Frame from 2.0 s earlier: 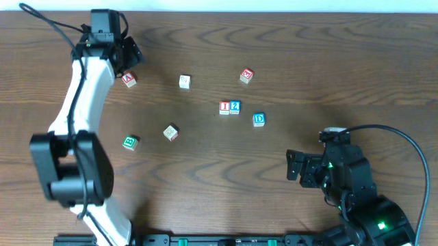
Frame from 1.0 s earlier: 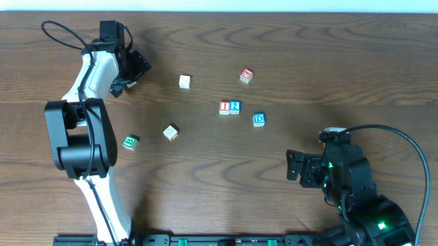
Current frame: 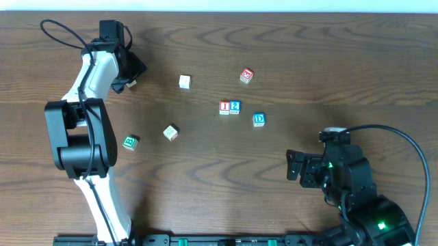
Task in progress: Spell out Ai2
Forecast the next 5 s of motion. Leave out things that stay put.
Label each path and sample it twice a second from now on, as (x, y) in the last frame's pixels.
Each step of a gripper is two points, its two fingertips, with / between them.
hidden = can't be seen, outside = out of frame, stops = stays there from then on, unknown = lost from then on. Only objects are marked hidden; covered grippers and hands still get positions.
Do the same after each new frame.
left gripper: (118, 90)/(144, 68) (119, 91)/(143, 70) (119, 91)/(142, 70) (118, 91)/(140, 70) (119, 92)/(140, 72) (120, 90)/(139, 71) (121, 88)/(137, 73) (122, 87)/(135, 74) (123, 87)/(135, 75) (139, 65)/(153, 53) (178, 82)/(184, 70)

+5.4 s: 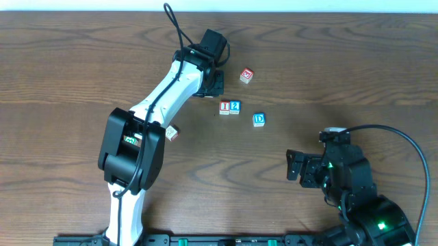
red letter A block: (209, 91) (212, 101) (215, 103) (214, 104) (214, 106) (216, 108) stops
left gripper: (209, 96)/(209, 83) (212, 105)/(213, 93) (215, 107)/(216, 96) (214, 108)/(215, 97) (214, 109)/(215, 98) (215, 110)/(216, 98) (215, 109)/(216, 96) (214, 106)/(215, 93) (209, 96)/(211, 82) (193, 71)/(194, 49) (185, 74)/(185, 49)

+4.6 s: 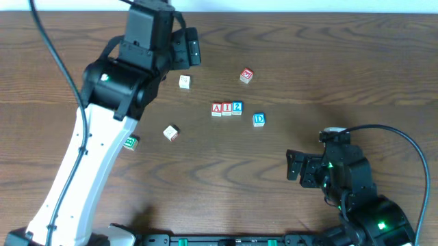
left gripper: (190, 66)/(190, 41) (184, 76)/(184, 51) (141, 112)/(132, 82) (125, 174)/(109, 141) (134, 189)/(120, 158) (139, 188)/(125, 159) stops
right gripper: (289, 178)/(289, 152) (289, 178)/(289, 152) (289, 178)/(289, 152) (289, 178)/(289, 152) (289, 178)/(289, 152) (289, 178)/(289, 152) (289, 178)/(289, 152) (295, 177)/(295, 149) (304, 176)/(305, 145) (310, 175)/(313, 143) (307, 182)/(309, 150)

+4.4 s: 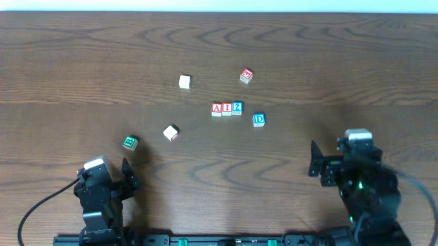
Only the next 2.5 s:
right gripper: (311, 174)/(313, 141) (308, 180)/(309, 149) (304, 187)/(305, 156) (301, 193)/(301, 163) stops

